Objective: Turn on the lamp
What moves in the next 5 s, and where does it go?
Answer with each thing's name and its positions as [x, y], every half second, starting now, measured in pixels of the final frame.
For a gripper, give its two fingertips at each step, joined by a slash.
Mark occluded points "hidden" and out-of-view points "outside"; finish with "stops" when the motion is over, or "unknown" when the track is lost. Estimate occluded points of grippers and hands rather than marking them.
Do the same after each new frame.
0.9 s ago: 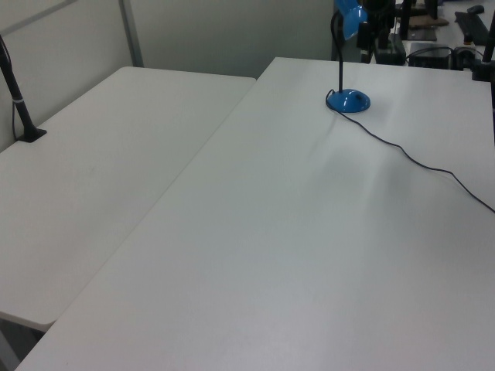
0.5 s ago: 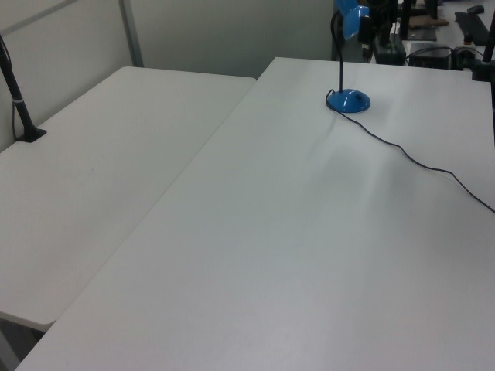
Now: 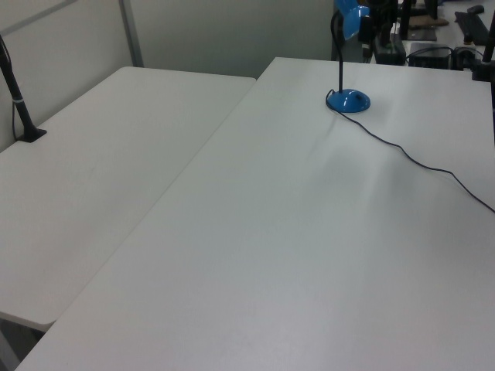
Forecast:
gripper: [384, 43]/[368, 57] [384, 44]/[369, 57] [382, 50]/[377, 55] [371, 62]/[371, 62] [361, 79]/[361, 79] [359, 86]/[359, 86] [356, 91]/[356, 91] stops

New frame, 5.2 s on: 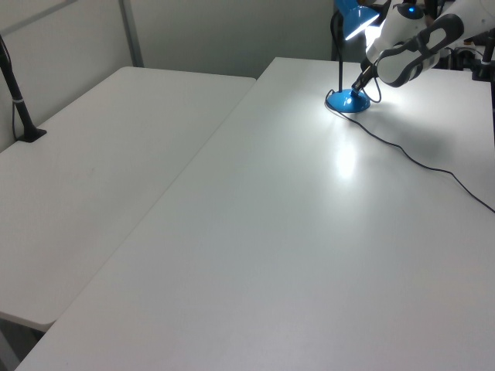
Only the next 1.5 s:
gripper: [355, 94]/[354, 94] [353, 89]/[353, 90] [356, 82]/[356, 82] [359, 74]/[359, 75]

